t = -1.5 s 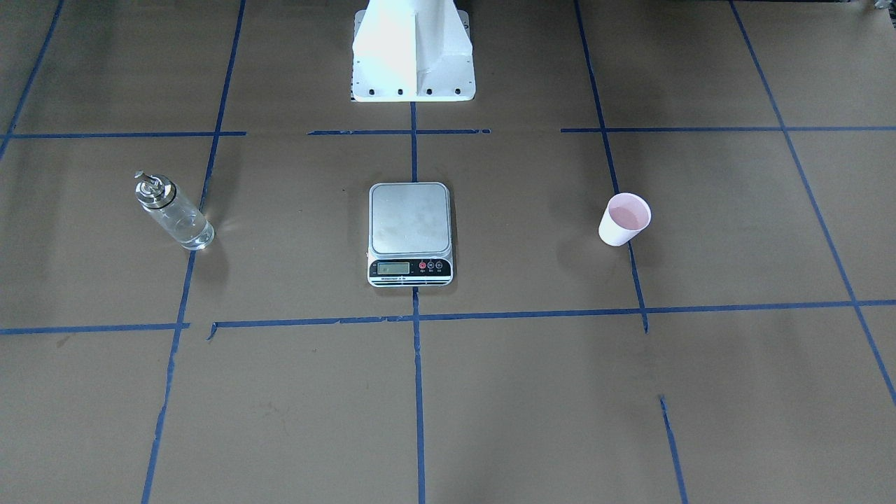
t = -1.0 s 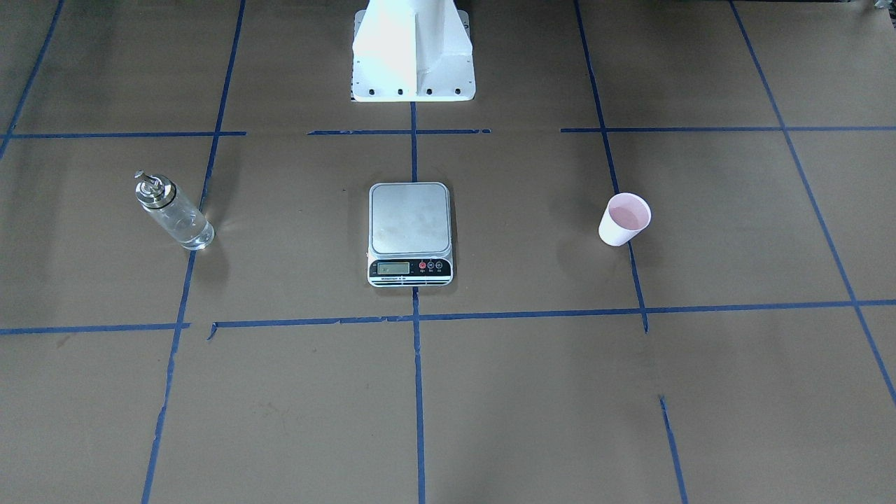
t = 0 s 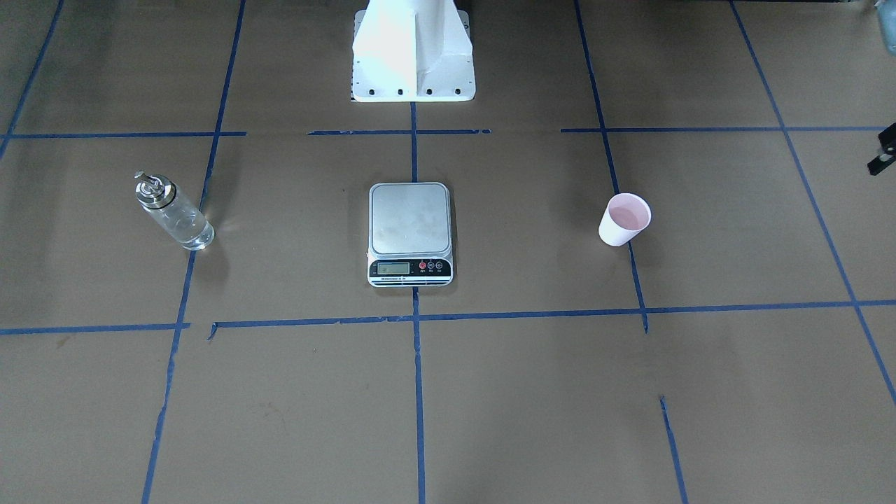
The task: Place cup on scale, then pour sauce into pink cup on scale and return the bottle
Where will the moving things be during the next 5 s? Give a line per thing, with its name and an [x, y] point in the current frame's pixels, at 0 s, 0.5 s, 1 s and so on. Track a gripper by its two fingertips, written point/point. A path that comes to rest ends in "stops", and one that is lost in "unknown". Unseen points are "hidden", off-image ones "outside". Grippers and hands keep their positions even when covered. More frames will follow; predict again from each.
pink cup: [624, 220] [624, 220] [624, 220] [624, 220] [624, 220] [624, 220] [606, 217] [577, 213] [525, 211] [472, 208] [419, 206]
robot's left gripper: outside/[870, 172] [772, 202]/[726, 194] [680, 203]/[636, 200] [676, 206]/[631, 206] [668, 206]/[626, 206] [656, 206]/[619, 206] [636, 209]/[632, 209] [598, 211]/[596, 211] [493, 191]/[491, 192] [439, 198]/[437, 199] [433, 196]/[432, 196]

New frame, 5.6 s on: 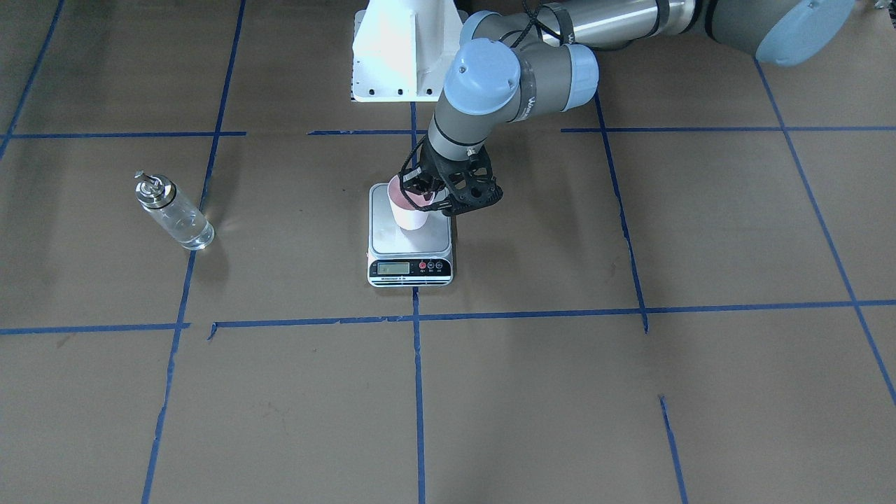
robot's left gripper: [430, 193]/[428, 193] [435, 191]/[422, 194] [455, 175]/[427, 180] [525, 147]/[498, 149] [537, 142]/[509, 144] [546, 149]/[518, 151] [619, 175]/[587, 174] [657, 184]/[619, 182] [672, 184]/[616, 180] stops
robot's right gripper: outside outside outside outside [78, 155]/[23, 172] [187, 136]/[134, 148] [196, 150]/[143, 155] [208, 173]/[155, 173] [211, 193]/[160, 196] [199, 202]/[148, 205] [200, 203]/[148, 205]

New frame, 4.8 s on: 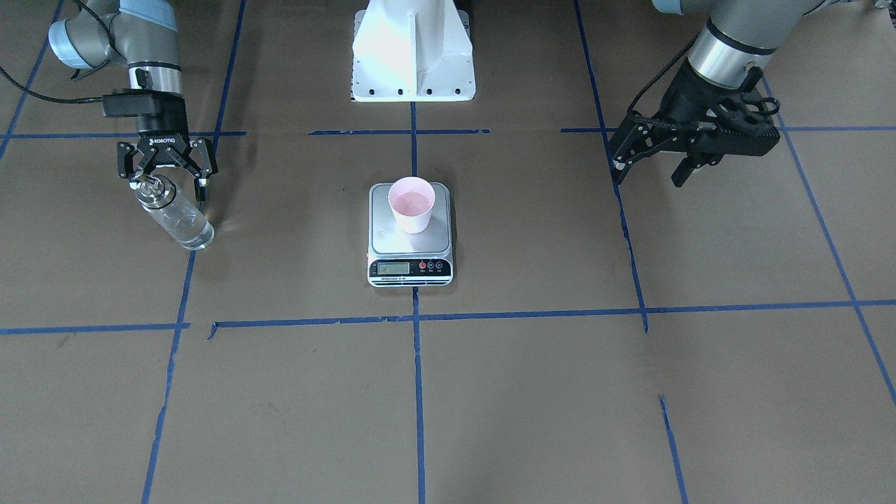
clear bottle with metal spout: [176, 213] [176, 213] [176, 213] [176, 213] [176, 213] [177, 213] [179, 213] [180, 213] [201, 207] [232, 198] [260, 190]
robot's right gripper: [200, 202]/[148, 204] [201, 203]/[150, 206] [204, 203]/[152, 206] [206, 203]/[154, 206] [207, 207]/[155, 212] [209, 216]/[155, 222] [213, 225]/[160, 231] [215, 230]/[165, 236] [208, 227]/[168, 232] [235, 227]/[192, 230] [289, 213]/[246, 213]

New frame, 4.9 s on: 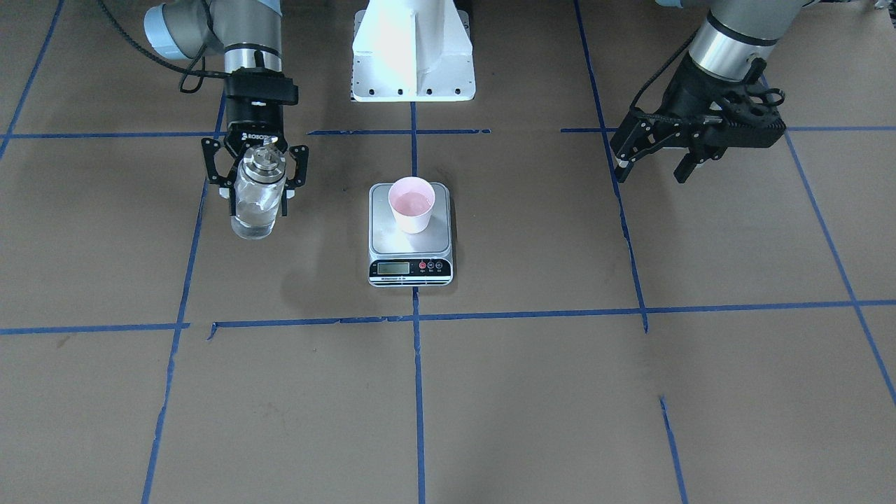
clear bottle with metal spout: [258, 190] [276, 189] [294, 187] [302, 188] [299, 192] [302, 195] [308, 197] stops
robot's right gripper: [281, 216]/[237, 216] [324, 199]/[282, 200] [323, 203]/[285, 202] [313, 210]/[289, 205] [302, 215]/[288, 210] [306, 217]/[297, 212] [311, 223]/[306, 218] [309, 223]/[310, 218] [309, 222]/[314, 216] [307, 222]/[312, 216] [309, 223]/[304, 216]

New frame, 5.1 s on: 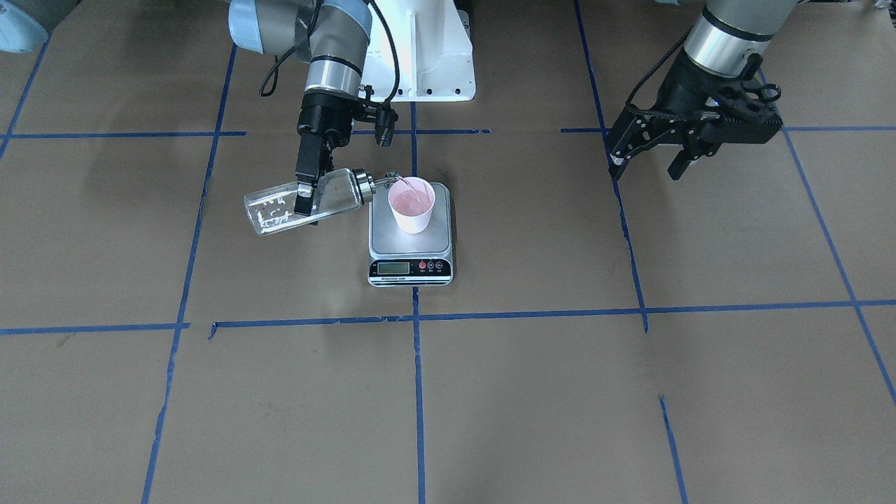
clear bottle with metal spout: [311, 200] [312, 197] [312, 195] [270, 202] [226, 206] [190, 211] [180, 221] [179, 224] stops
robot's right gripper: [310, 223]/[303, 216] [319, 221]/[298, 212] [324, 219]/[290, 215] [287, 227]/[246, 223] [245, 234]/[204, 231] [213, 236]/[174, 233] [202, 247]/[165, 243] [199, 251]/[162, 246] [202, 251]/[165, 247] stops

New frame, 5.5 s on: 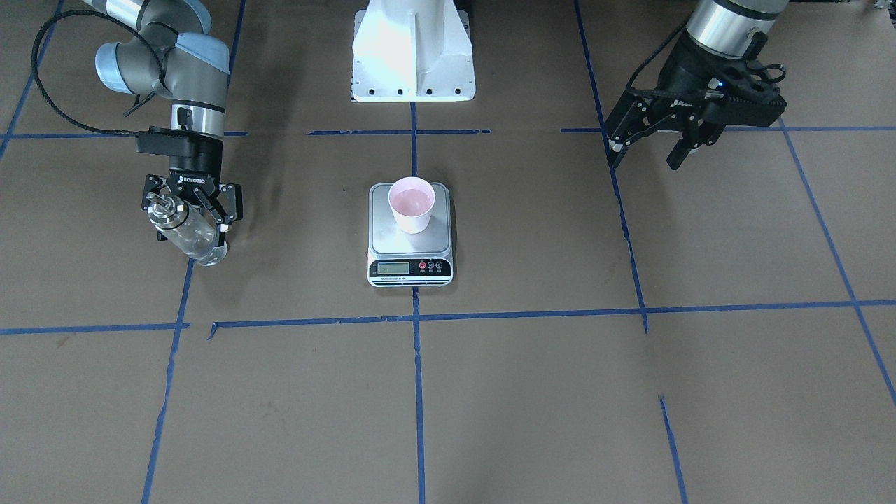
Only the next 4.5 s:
robot's left gripper: [669, 166]/[613, 163] [669, 164]/[613, 161] [670, 156]/[614, 154] [671, 151]/[615, 148] [676, 158]/[619, 155] [767, 181]/[703, 174] outside/[847, 184] outside outside outside
robot's right gripper: [217, 246]/[167, 241] [221, 240]/[169, 235] [219, 224]/[167, 221] [215, 193]/[164, 192] [151, 174]/[101, 176] [91, 187]/[40, 193] outside outside outside outside

